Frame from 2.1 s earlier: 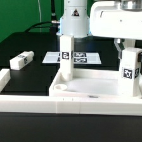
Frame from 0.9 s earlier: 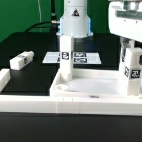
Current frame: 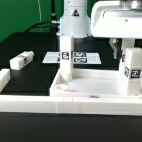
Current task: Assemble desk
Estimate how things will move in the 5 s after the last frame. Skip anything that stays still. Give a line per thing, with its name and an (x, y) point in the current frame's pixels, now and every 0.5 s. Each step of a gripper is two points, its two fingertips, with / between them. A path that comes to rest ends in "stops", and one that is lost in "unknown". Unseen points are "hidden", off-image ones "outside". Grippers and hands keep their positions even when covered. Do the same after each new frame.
white desk leg: (134, 72) (134, 72) (133, 72) (133, 72) (128, 72) (117, 71) (119, 71) stops
white desk top: (96, 86) (96, 86) (96, 86) (96, 86) (94, 85) (89, 82) stops
white desk leg: (67, 56) (67, 56) (67, 56) (67, 55) (68, 54) (72, 49) (70, 51) stops
gripper: (122, 58)/outside (120, 59)/outside (126, 59)/outside (127, 59)/(141, 59) (124, 59)/(138, 60) (113, 58)/(126, 61) (108, 41)/(135, 44) (78, 27)/(105, 29) (71, 25)/(98, 26) (41, 26)/(63, 27) (25, 36)/(47, 37)

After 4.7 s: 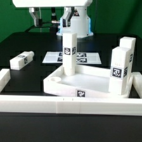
white desk leg: (22, 60) (22, 60) (22, 60) (22, 60) (22, 60) (22, 60) (22, 60) (22, 60) (22, 60) (22, 59) (23, 51)
gripper: (41, 26)/(63, 27) (15, 43)/(36, 45) (10, 43)/(30, 45) (3, 49)/(22, 52) (6, 51)/(26, 51) (7, 52)/(27, 53) (10, 52)/(28, 52) (6, 57)/(24, 58) (5, 61)/(23, 62) (10, 61)/(19, 62) (11, 59)/(19, 59)

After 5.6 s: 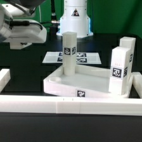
white desk leg: (23, 41) (22, 40) (21, 38) (21, 36) (27, 39) (34, 42) (44, 45) (48, 48) (52, 51) (54, 53) (54, 54)
gripper: (13, 42)/(23, 43) (11, 39)/(21, 39) (6, 36)/(16, 36) (13, 27)/(25, 27) (8, 28)/(20, 29) (29, 28)/(42, 29) (33, 27)/(45, 28) (42, 32)/(55, 33) (47, 35)/(59, 36) (49, 38)/(61, 39) (49, 39)/(61, 40)

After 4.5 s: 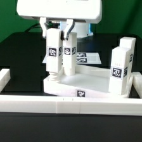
white desk leg: (119, 71) (119, 71) (120, 70) (122, 68) (122, 68) (120, 69) stops
white desk leg: (54, 53) (54, 54) (54, 55) (56, 55) (56, 56) (54, 59) (51, 61) stops
white desk top: (89, 83) (89, 83) (88, 82) (88, 82) (88, 82) (87, 82) stops
white desk leg: (70, 51) (69, 51) (67, 52) (65, 52) (64, 52) (64, 52) (62, 52) stops
white desk leg: (126, 57) (126, 57) (124, 57) (121, 55) (120, 55) (120, 56) (119, 55) stops
gripper: (49, 38)/(61, 39) (49, 39)/(61, 40) (50, 39)/(61, 40) (52, 40)/(63, 41) (50, 40)/(61, 41) (51, 45)/(62, 46) (47, 46)/(65, 48) (42, 38)/(68, 41) (40, 37)/(67, 39) (39, 40)/(65, 42) (37, 42)/(63, 42)

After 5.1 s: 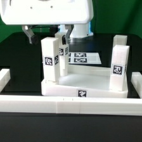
white desk leg: (119, 68) (119, 68) (120, 68) (120, 67) (122, 65) (123, 63) stops
white desk leg: (51, 61) (51, 61) (52, 61) (53, 61) (55, 63) (57, 64) stops
white desk leg: (62, 52) (62, 52) (62, 52) (61, 52) (58, 53) (56, 53) (55, 53) stops
white desk leg: (118, 55) (118, 55) (119, 55) (117, 55) (113, 53) (110, 52) (109, 51) stops
gripper: (37, 43)/(63, 43) (40, 47)/(60, 48) (43, 47)/(55, 47) (43, 47)/(53, 48) (46, 47)/(51, 50) (51, 48)/(51, 51) (52, 46)/(55, 53) (51, 47)/(65, 53) (46, 48)/(69, 52) (44, 49)/(71, 50) (42, 51)/(70, 50)

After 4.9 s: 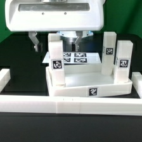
white desk leg: (124, 62) (122, 62) (122, 62) (124, 64) (128, 69) (130, 72) stops
white desk top: (87, 80) (86, 80) (86, 80) (88, 81) (92, 84) (94, 85) stops
white desk leg: (55, 53) (55, 53) (54, 53) (57, 53) (63, 54) (67, 55) stops
white desk leg: (109, 51) (109, 51) (108, 51) (111, 52) (121, 55) (127, 57) stops
gripper: (42, 51)/(71, 50) (49, 51)/(62, 50) (49, 50)/(62, 51) (50, 50)/(60, 52) (53, 50)/(57, 53) (56, 50)/(56, 53) (54, 50)/(66, 57) (49, 51)/(70, 55) (48, 52)/(75, 54) (47, 53)/(76, 53) (54, 53)/(67, 53)

